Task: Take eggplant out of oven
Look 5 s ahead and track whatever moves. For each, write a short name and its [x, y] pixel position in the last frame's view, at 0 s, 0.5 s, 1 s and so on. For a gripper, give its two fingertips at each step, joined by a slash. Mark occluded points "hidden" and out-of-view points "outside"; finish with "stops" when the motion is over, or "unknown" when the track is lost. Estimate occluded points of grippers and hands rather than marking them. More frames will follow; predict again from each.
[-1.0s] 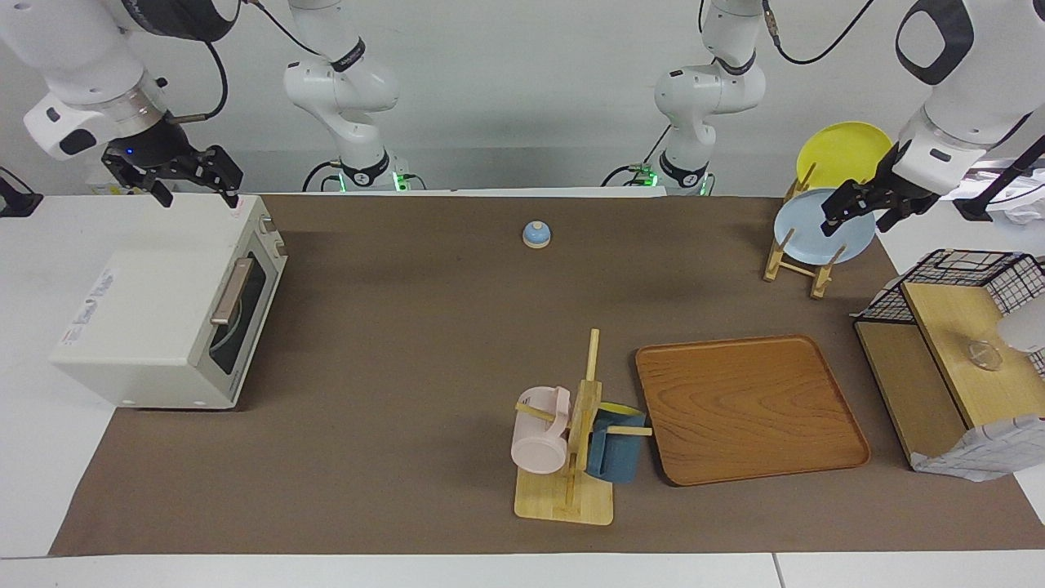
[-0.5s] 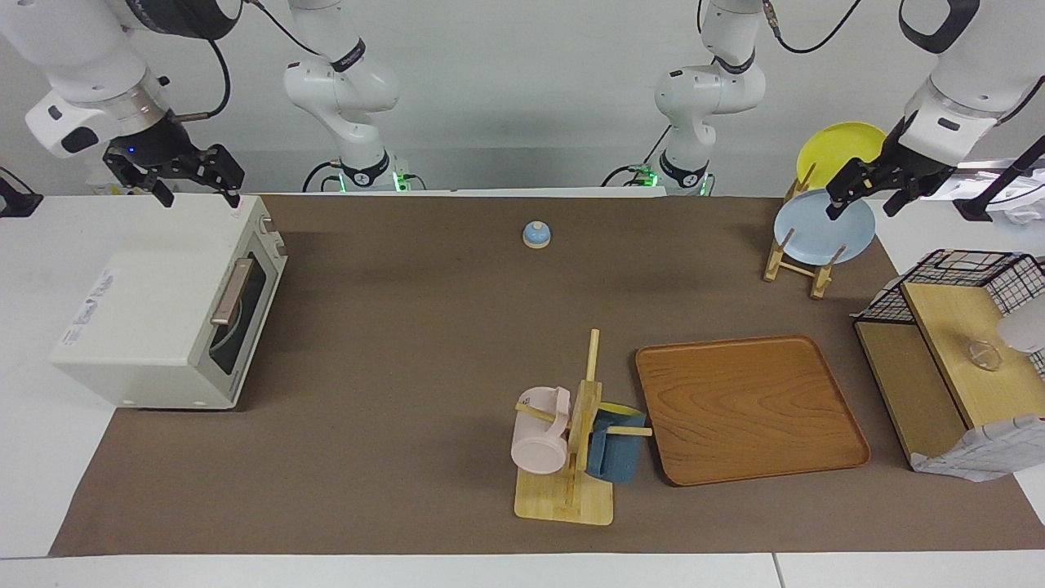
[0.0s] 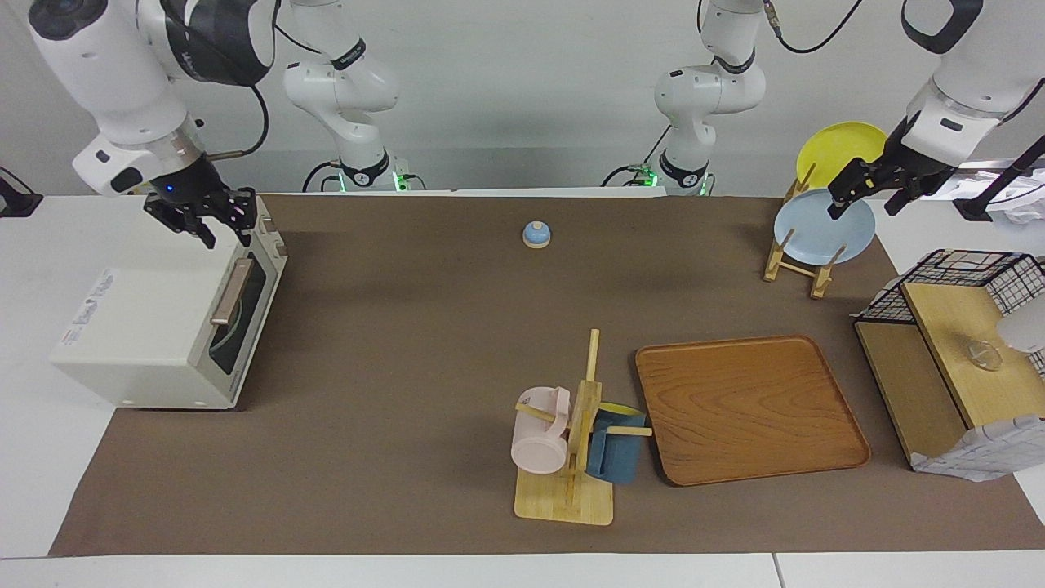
oven door with glass window: [242, 312] [242, 312] [246, 314] [266, 323] [291, 334] stops
pale green plate: hidden hidden hidden [219, 321] [238, 323] [242, 323] [242, 323] [242, 323] [242, 323] [252, 323] [363, 295]
dark purple eggplant: hidden hidden hidden hidden hidden [264, 312] [264, 312] [264, 312] [264, 312] [271, 312] [360, 291]
robot's right gripper: [210, 243]/[246, 241] [225, 283]/[226, 283] [230, 294]/[231, 294] [309, 335]/[309, 335] [336, 359]/[337, 359] [365, 337]/[374, 337] [293, 303]/[320, 305] [278, 314]/[304, 312] [283, 314]/[294, 313] [294, 314]/[296, 313] [401, 283]/[402, 283]

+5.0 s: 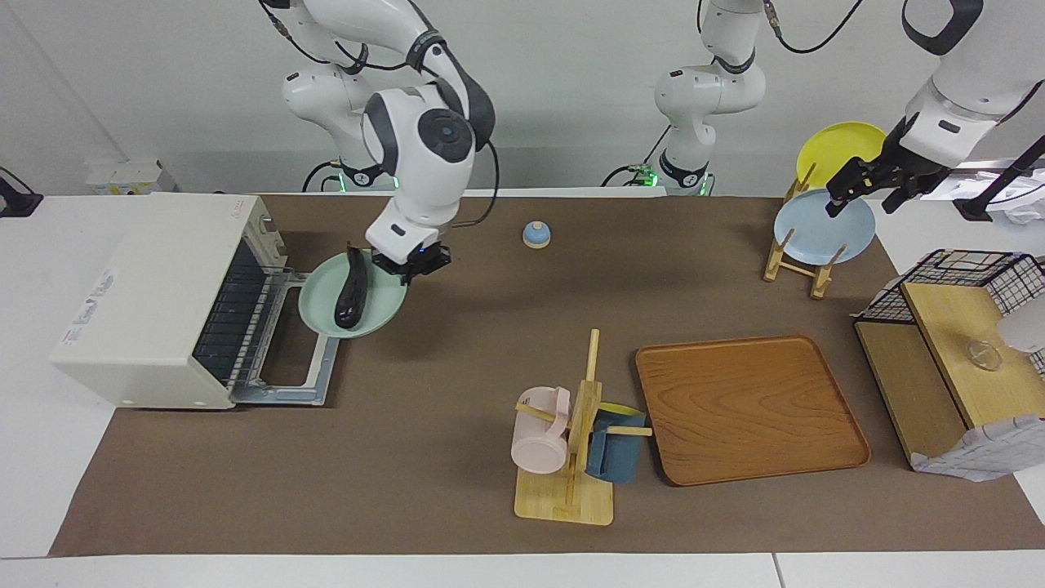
oven door with glass window: [294, 338] [294, 338] [294, 338] [294, 338] [294, 338] [294, 338] [294, 338] [294, 338] [266, 320] [243, 312] [242, 312]
pale green plate: [353, 294] [490, 302] [532, 320] stops
dark purple eggplant: [351, 291] [482, 300] [517, 318] [536, 323] [544, 321] [546, 321] [576, 322] [679, 346] [714, 382] [724, 401] [726, 402]
robot's left gripper: [835, 213]/[888, 209] [819, 208]/[869, 203] [804, 220]/[853, 215] [703, 271]/[750, 271] [557, 309]/[598, 305] [528, 331]/[555, 326] [542, 328]/[557, 324] [672, 354]/[686, 351] [704, 388]/[718, 386] [716, 408]/[731, 406] [708, 409]/[741, 404]
robot's right gripper: [390, 285]/[391, 285] [539, 299]/[540, 299] [574, 317]/[575, 318] [552, 309]/[573, 313] [417, 306]/[419, 306] [359, 329]/[360, 329] [353, 331]/[355, 331] [343, 332]/[345, 332] [296, 304]/[299, 304] [219, 246]/[252, 247] [181, 191]/[243, 192]

